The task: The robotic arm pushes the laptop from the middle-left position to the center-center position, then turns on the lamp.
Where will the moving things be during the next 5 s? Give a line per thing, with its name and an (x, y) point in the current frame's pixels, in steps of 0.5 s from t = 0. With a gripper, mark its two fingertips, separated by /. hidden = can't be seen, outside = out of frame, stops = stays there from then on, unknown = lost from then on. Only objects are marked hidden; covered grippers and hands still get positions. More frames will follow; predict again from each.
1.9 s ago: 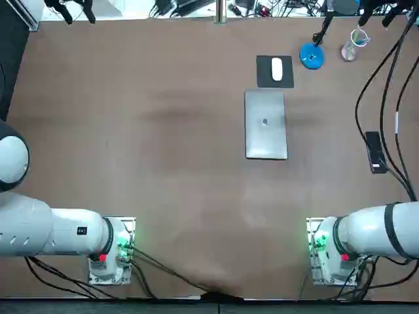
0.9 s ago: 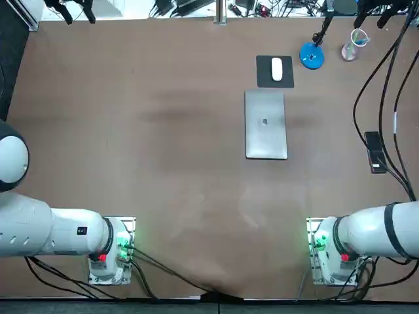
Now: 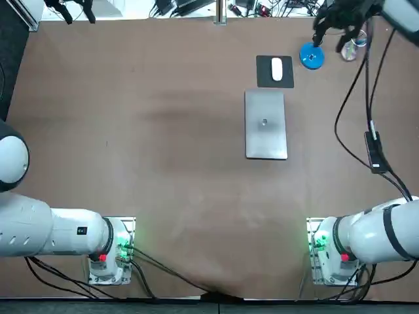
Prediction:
right gripper: (316, 45)/(338, 52) (293, 62)/(312, 71) (271, 78)/(286, 91) (254, 93)/(265, 108) (249, 102)/(256, 119) (245, 110)/(250, 127) (244, 116)/(247, 134) (244, 120)/(245, 137) (244, 126)/(245, 140) (244, 131)/(245, 139) (244, 132)/(245, 136)

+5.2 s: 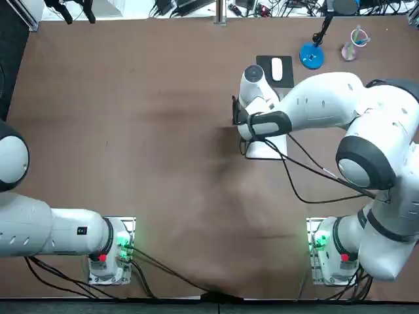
closed silver laptop: (265, 124) (265, 124) (266, 124) (268, 124) (272, 124) (277, 124) (282, 124) (288, 123) (293, 123) (299, 122) (303, 121)
right gripper: (245, 133)/(245, 136) (245, 133)/(245, 136) (245, 133)/(246, 137) (247, 133)/(248, 136) (251, 133)/(252, 136) (256, 133)/(257, 137) (261, 134)/(262, 137) (266, 134)/(267, 137) (271, 134)/(271, 137) (275, 134)/(276, 137) (279, 134)/(279, 137)

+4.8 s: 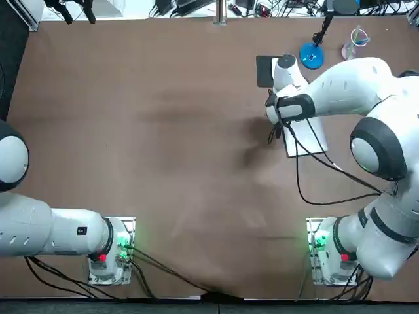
closed silver laptop: (302, 122) (303, 121) (303, 121) (304, 120) (306, 120) (308, 120) stops
right gripper: (278, 134)/(278, 137) (279, 131)/(280, 135) (280, 126)/(281, 130) (283, 124)/(284, 127) (285, 124)/(286, 127) (287, 125)/(288, 128) (288, 125)/(290, 128) (290, 123)/(291, 126) (289, 111)/(290, 115) (292, 93)/(293, 96) (297, 75)/(299, 78)

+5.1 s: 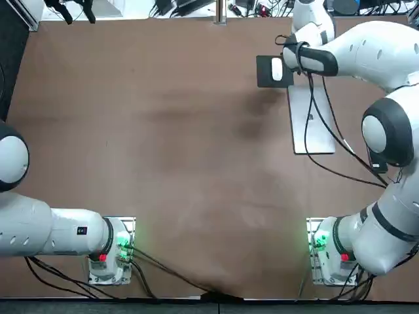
right gripper: (298, 73)/(301, 75) (303, 69)/(306, 71) (308, 65)/(311, 66) (308, 62)/(310, 64) (311, 61)/(313, 62) (311, 59)/(314, 60) (311, 58)/(313, 60) (309, 59)/(312, 60) stops

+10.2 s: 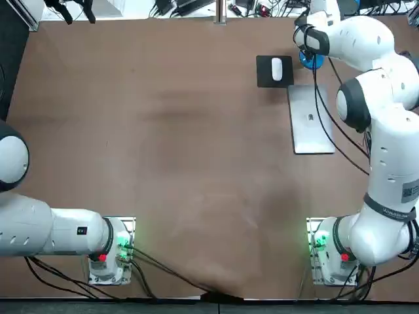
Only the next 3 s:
right gripper: (307, 60)/(310, 61) (312, 48)/(315, 50) (325, 36)/(331, 34) (339, 23)/(351, 19) (350, 15)/(370, 11) (354, 12)/(377, 11) (355, 13)/(378, 13)

